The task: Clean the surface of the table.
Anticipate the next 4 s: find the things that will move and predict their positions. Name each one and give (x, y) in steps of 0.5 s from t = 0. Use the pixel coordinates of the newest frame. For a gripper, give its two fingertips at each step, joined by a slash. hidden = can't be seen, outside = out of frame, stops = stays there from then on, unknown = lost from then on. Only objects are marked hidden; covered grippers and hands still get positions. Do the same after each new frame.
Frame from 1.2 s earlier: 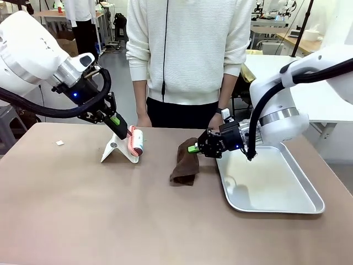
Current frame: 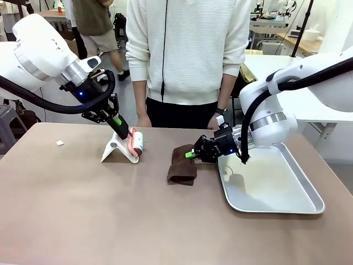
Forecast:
pink lint roller with black handle: (129, 137) (127, 138) (137, 142) (149, 147) (154, 149) stops
robot's left gripper: (121, 125)/(117, 128) (119, 127)/(115, 130) (119, 125)/(109, 131) (121, 120)/(103, 130) (120, 116)/(99, 128) (113, 113)/(92, 126) (62, 112)/(51, 132) (46, 115)/(49, 141) (44, 115)/(48, 141)
robot's right gripper: (187, 159)/(186, 157) (186, 159)/(185, 157) (189, 161)/(185, 155) (189, 163)/(181, 151) (191, 165)/(181, 149) (201, 154)/(194, 136) (243, 144)/(248, 120) (271, 146)/(285, 122) (269, 147)/(282, 123)

